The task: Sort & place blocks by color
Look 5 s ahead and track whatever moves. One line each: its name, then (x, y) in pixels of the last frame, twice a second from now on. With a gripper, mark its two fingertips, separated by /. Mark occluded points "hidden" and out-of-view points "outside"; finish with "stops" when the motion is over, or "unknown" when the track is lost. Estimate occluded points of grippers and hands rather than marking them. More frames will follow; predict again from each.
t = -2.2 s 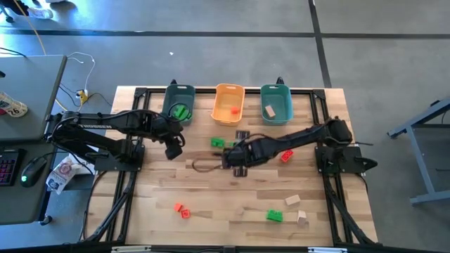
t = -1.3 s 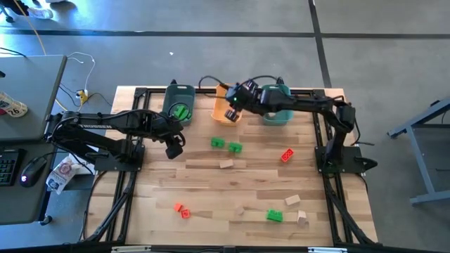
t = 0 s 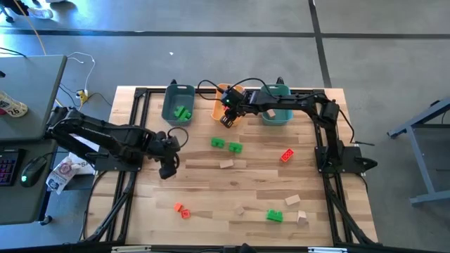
robot's left gripper: (174, 157)/(176, 163) (174, 162)/(176, 169) (175, 162)/(176, 169) (177, 153)/(179, 165) (196, 138)/(196, 153) (210, 134)/(209, 147) (216, 136)/(214, 149) (217, 136)/(215, 149) (217, 135)/(216, 147) (217, 137)/(215, 148) (216, 141)/(216, 146)
robot's right gripper: (227, 113)/(230, 109) (226, 117)/(231, 112) (229, 113)/(233, 107) (241, 117)/(246, 111) (243, 124)/(248, 117) (240, 124)/(245, 118) (238, 127)/(243, 120) (238, 127)/(243, 120) (237, 131)/(242, 124) (236, 143)/(241, 136) (240, 154)/(244, 146)

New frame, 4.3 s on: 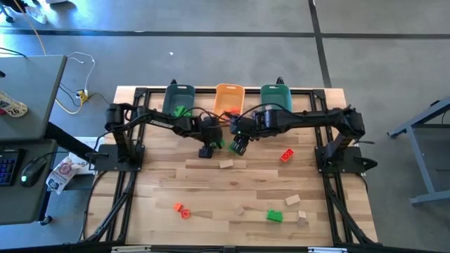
green block: (218, 143) (215, 140) (212, 137) (201, 122) (188, 104) (186, 105) stops
robot's left gripper: (217, 136)/(215, 148) (217, 141)/(216, 147) (212, 139)/(212, 144) (198, 117)/(199, 123) (179, 100)/(183, 104) (177, 105)/(181, 109) (177, 106)/(183, 112) (177, 105)/(184, 113) (177, 101)/(184, 109) (177, 108)/(183, 117) (180, 117)/(184, 127)
robot's right gripper: (236, 138)/(240, 131) (240, 150)/(243, 142) (240, 158)/(244, 150) (238, 158)/(240, 150) (233, 161)/(233, 152) (231, 166)/(230, 158) (230, 172)/(229, 164) (226, 170)/(226, 161) (227, 170)/(226, 162) (229, 168)/(229, 164) (235, 162)/(235, 158)

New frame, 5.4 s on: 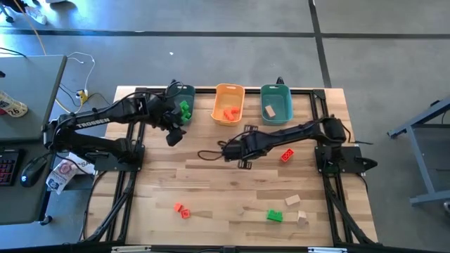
robot's left gripper: (182, 123)/(186, 133) (184, 131)/(187, 142) (184, 141)/(186, 153) (184, 150)/(184, 162) (182, 158)/(182, 170) (180, 171)/(181, 184) (175, 181)/(179, 193) (170, 189)/(177, 199) (172, 197)/(179, 206) stops
robot's right gripper: (244, 146)/(245, 142) (264, 118)/(266, 115) (275, 106)/(278, 104) (272, 105)/(276, 103) (272, 106)/(276, 104) (272, 108)/(276, 105) (272, 109)/(279, 104) (271, 102)/(278, 96) (266, 102)/(273, 96) stops

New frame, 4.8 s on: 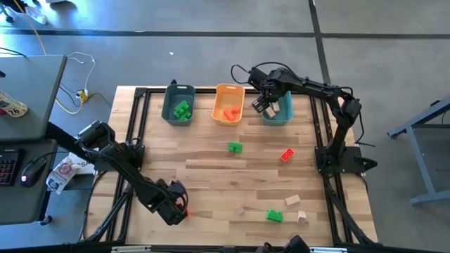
small red block: (179, 207) hidden hidden hidden hidden (209, 128) (213, 106) (217, 93) (220, 103) (221, 111) (223, 113)
robot's left gripper: (173, 198)/(180, 208) (175, 199)/(179, 206) (181, 195)/(182, 198) (193, 173)/(194, 176) (200, 146)/(201, 149) (211, 125)/(213, 128) (212, 105)/(214, 107) (217, 90)/(219, 93) (220, 104)/(222, 106) (220, 109)/(222, 112) (221, 109)/(225, 114)
robot's right gripper: (266, 103)/(273, 98) (266, 104)/(273, 98) (265, 110)/(270, 104) (263, 128)/(268, 120) (254, 144)/(258, 136) (248, 152)/(253, 143) (241, 152)/(246, 144) (237, 152)/(243, 144) (237, 152)/(243, 144) (238, 154)/(243, 145) (239, 157)/(242, 148)

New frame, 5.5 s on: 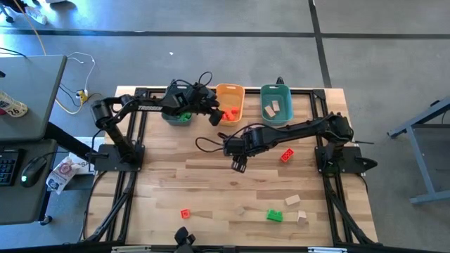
green block: hidden hidden hidden (234, 148) hidden hidden hidden hidden (220, 146) (216, 146) (211, 145)
robot's left gripper: (218, 105)/(224, 112) (209, 100)/(214, 108) (196, 112)/(201, 121) (197, 114)/(201, 122) (197, 114)/(201, 122) (197, 113)/(201, 122) (195, 115)/(200, 123) (193, 117)/(198, 125) (196, 127)/(196, 138) (206, 132)/(205, 144) (207, 136)/(206, 149)
robot's right gripper: (237, 155)/(240, 146) (236, 149)/(239, 141) (236, 153)/(239, 145) (235, 153)/(238, 144) (230, 152)/(234, 144) (230, 151)/(233, 145) (231, 153)/(233, 149) (225, 154)/(227, 150) (223, 152)/(224, 148) (218, 152)/(219, 147) (211, 149)/(212, 145)

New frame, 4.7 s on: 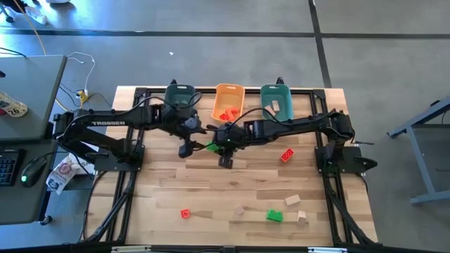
green block: (213, 146) (209, 144) (208, 143) (207, 143) (197, 126) (192, 115) (188, 108) hidden (182, 108) stops
robot's left gripper: (207, 135)/(205, 147) (208, 136)/(207, 148) (207, 138)/(206, 147) (207, 140)/(206, 145) (194, 123)/(195, 128) (184, 108)/(186, 112) (179, 106)/(182, 110) (177, 108)/(180, 112) (176, 108)/(182, 114) (175, 107)/(181, 114) (179, 104)/(185, 111)
robot's right gripper: (215, 151)/(216, 146) (209, 149)/(210, 144) (208, 148)/(209, 144) (208, 150)/(210, 143) (221, 160)/(224, 149) (230, 180)/(229, 168) (235, 201)/(232, 188) (239, 215)/(234, 203) (240, 216)/(235, 204) (240, 214)/(237, 206) (239, 208)/(237, 203)

